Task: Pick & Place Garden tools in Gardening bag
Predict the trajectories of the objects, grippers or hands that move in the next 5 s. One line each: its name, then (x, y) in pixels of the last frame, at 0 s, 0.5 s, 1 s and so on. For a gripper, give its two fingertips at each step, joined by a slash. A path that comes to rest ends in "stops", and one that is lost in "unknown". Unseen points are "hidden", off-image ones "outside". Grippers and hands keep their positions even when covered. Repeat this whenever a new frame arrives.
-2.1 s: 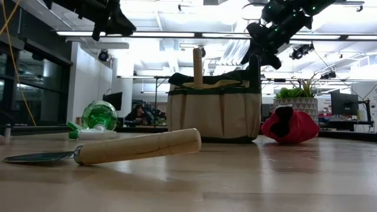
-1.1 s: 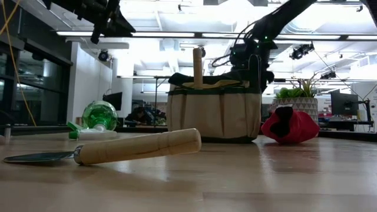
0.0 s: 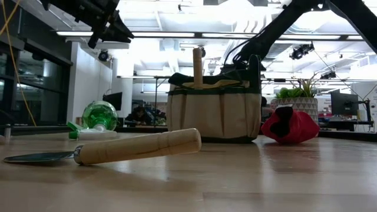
black pruning shears: hidden hidden hidden hidden hidden hidden hidden (189, 87) (184, 64) (178, 59) (181, 58)
robot's left gripper: (131, 42)/(134, 38) (131, 42)/(134, 38) (131, 43)/(133, 39) (131, 42)/(134, 38) (135, 33)/(137, 29) (149, 27)/(151, 23) (159, 23)/(164, 15) (171, 19)/(176, 10) (178, 15)/(182, 5) (182, 10)/outside (182, 10)/outside
robot's right gripper: (241, 129)/(237, 128) (242, 136)/(239, 136) (244, 139)/(243, 139) (246, 121)/(246, 121) (234, 85)/(234, 85) (215, 71)/(215, 71) (197, 51)/(197, 51) (191, 31)/(191, 31) (188, 10)/(188, 10) (185, 2)/(185, 2) outside

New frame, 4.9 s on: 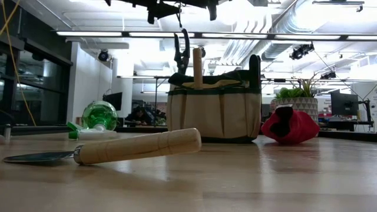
black pruning shears: (182, 57) (175, 59) (171, 59) (168, 59) (164, 58) (164, 61) (168, 59) (171, 62) (176, 63) (178, 67) (179, 74)
robot's left gripper: (182, 10)/outside (182, 10)/(184, 5) (183, 7)/(184, 7) (182, 8)/(182, 8) (176, 5)/(176, 4) (175, 8)/(175, 7) outside (181, 4)/(181, 4) (189, 5)/(189, 5) (195, 10)/(195, 10) (195, 21)/(195, 21)
robot's right gripper: outside (184, 3)/(184, 3) (184, 4)/(184, 4) (188, 2)/(188, 3) outside outside outside stops

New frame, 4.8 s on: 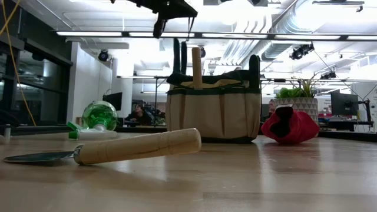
black pruning shears: (179, 70) (178, 79) (176, 86) (177, 89) (178, 92) stops
robot's left gripper: (197, 14)/(197, 14) (194, 23)/(194, 23) (190, 31)/(190, 31) (194, 37)/(194, 37) (193, 38)/(193, 38) (190, 42)/(190, 42) (191, 42)/(192, 40) (192, 36)/(196, 25) (177, 45)/(180, 37) (149, 59)/(152, 53) (113, 75)/(114, 68)
robot's right gripper: outside/(221, 0) outside/(222, 2) outside/(222, 2) outside/(222, 3) outside/(223, 3) outside/(223, 4) outside/(223, 4) (220, 1)/(224, 7) (228, 11)/(233, 16) (229, 13)/(234, 17) (237, 22)/(241, 25)

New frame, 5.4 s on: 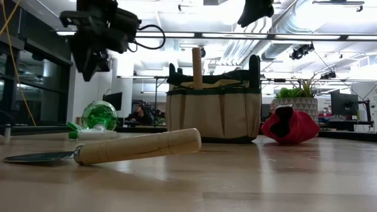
green spray bottle: (97, 120) (97, 120) (97, 120) (97, 120) (98, 120) (99, 120) (97, 120) (121, 85) (166, 31) (193, 27) (209, 34)
robot's left gripper: (86, 81)/(81, 72) (84, 96)/(66, 89) (85, 115)/(65, 114) (86, 128)/(66, 130) (90, 132)/(72, 134) (84, 133)/(77, 133) (84, 132)/(81, 133) (121, 91)/(120, 91) (178, 12)/(178, 10) outside outside

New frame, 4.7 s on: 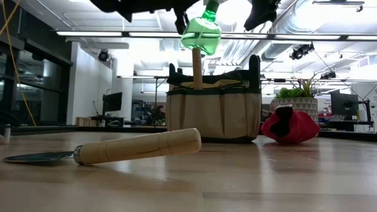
green spray bottle: (204, 27) (212, 39) (203, 55) (201, 59) (200, 59) (200, 59) (200, 59) (199, 62) (199, 61) (200, 61) (203, 64)
robot's left gripper: outside (218, 2)/outside (214, 32)/(214, 29) (213, 37)/(213, 34) stops
robot's right gripper: (245, 28)/(247, 30) (245, 28)/(247, 30) (244, 27)/(246, 30) (243, 25)/(245, 29) (244, 12)/(240, 18) (226, 25)/(221, 24) (226, 30)/(219, 27) (221, 36)/(214, 33) (227, 40)/(219, 38) (221, 45)/(213, 43) (218, 45)/(216, 44)

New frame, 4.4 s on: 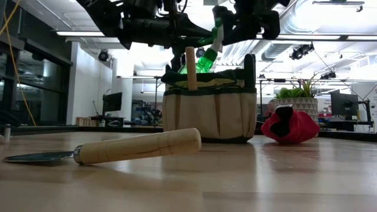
black pruning shears: (173, 95) (174, 95) (174, 95) (176, 96) (182, 96) (182, 96) (182, 96) (184, 96) (186, 96) stops
green spray bottle: (199, 61) (203, 63) (206, 66) (214, 69) (234, 73) (235, 77) (227, 88) (227, 91) (227, 95) (227, 99) (227, 99)
beige and green gardening bag: (210, 105) (210, 105) (210, 105) (211, 106) (217, 107) (217, 107) (217, 107) (219, 107) (222, 107) stops
robot's left gripper: (213, 39)/(213, 35) (212, 39)/(212, 35) (212, 44)/(212, 29) (212, 46)/(212, 28) (206, 36)/(205, 21) (188, 30)/(187, 21) (182, 36)/(182, 27) stops
robot's right gripper: (221, 44)/(214, 41) (218, 45)/(216, 44) (219, 47)/(217, 47) (231, 56)/(229, 56) (242, 54)/(241, 54) (240, 56)/(240, 58) (237, 68)/(236, 69) (241, 78)/(239, 79) (242, 76)/(240, 78) (246, 76)/(243, 79) (237, 62)/(235, 66)

